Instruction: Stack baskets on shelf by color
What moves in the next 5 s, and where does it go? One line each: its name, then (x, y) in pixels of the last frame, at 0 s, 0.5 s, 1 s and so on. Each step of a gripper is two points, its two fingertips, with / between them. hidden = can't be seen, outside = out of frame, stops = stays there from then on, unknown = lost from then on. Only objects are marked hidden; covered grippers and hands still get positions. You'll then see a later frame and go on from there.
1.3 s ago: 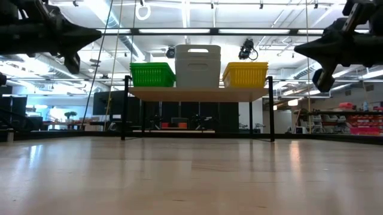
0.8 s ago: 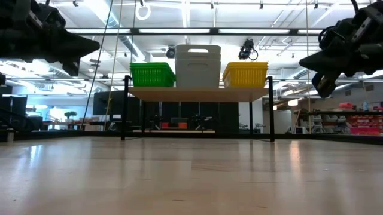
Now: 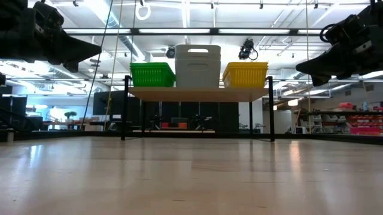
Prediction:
robot's left gripper: (101, 51)/(100, 50) (76, 31)/(74, 29) (92, 41)/(90, 40) stops

